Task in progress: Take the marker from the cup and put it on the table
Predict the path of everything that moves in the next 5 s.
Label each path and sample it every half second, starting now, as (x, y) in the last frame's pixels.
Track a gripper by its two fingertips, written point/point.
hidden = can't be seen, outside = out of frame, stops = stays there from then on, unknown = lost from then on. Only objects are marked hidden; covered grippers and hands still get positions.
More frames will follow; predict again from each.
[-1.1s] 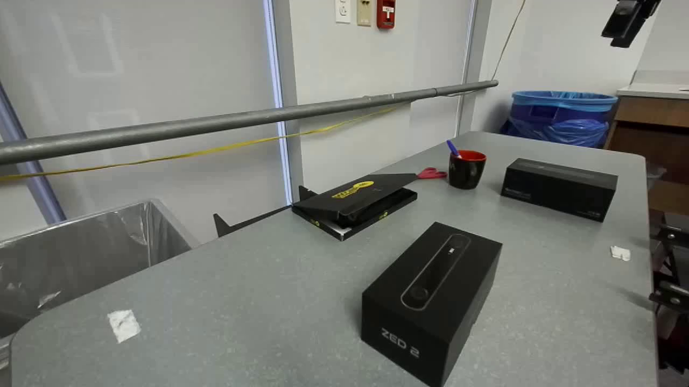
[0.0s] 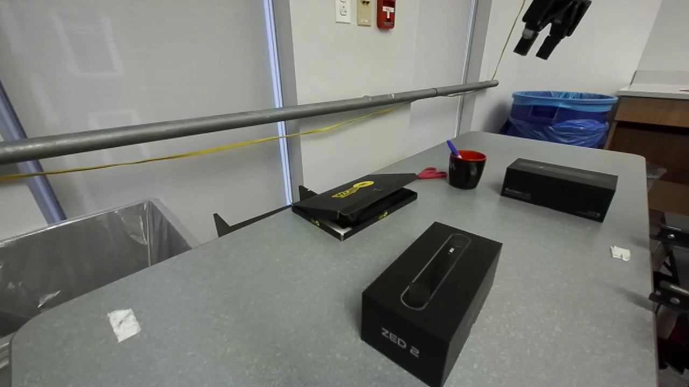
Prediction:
blue-capped marker: (460, 160) (460, 160) (460, 160) (460, 160) (460, 160) (460, 160) (460, 160) (460, 160) (460, 160) (465, 144) (479, 149)
gripper: (541, 56)/(521, 53) (519, 66)/(495, 63) (508, 85)/(487, 88) (475, 113)/(456, 121) (469, 117)/(450, 125) (464, 134)/(447, 144) (464, 140)/(447, 150) (454, 144)/(443, 152) (448, 146)/(445, 148) (450, 130)/(447, 131) (457, 110)/(455, 112)

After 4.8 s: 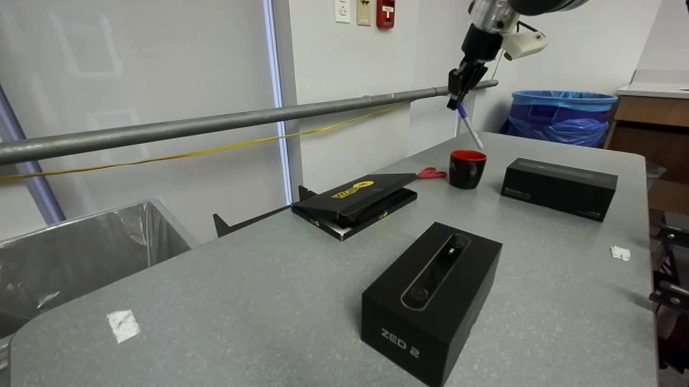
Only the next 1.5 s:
blue-capped marker: (469, 126) (492, 183) (505, 222) (503, 230)
gripper: (454, 107)/(451, 109) (465, 154)/(463, 156) (472, 218)/(471, 221) (466, 211)/(461, 225)

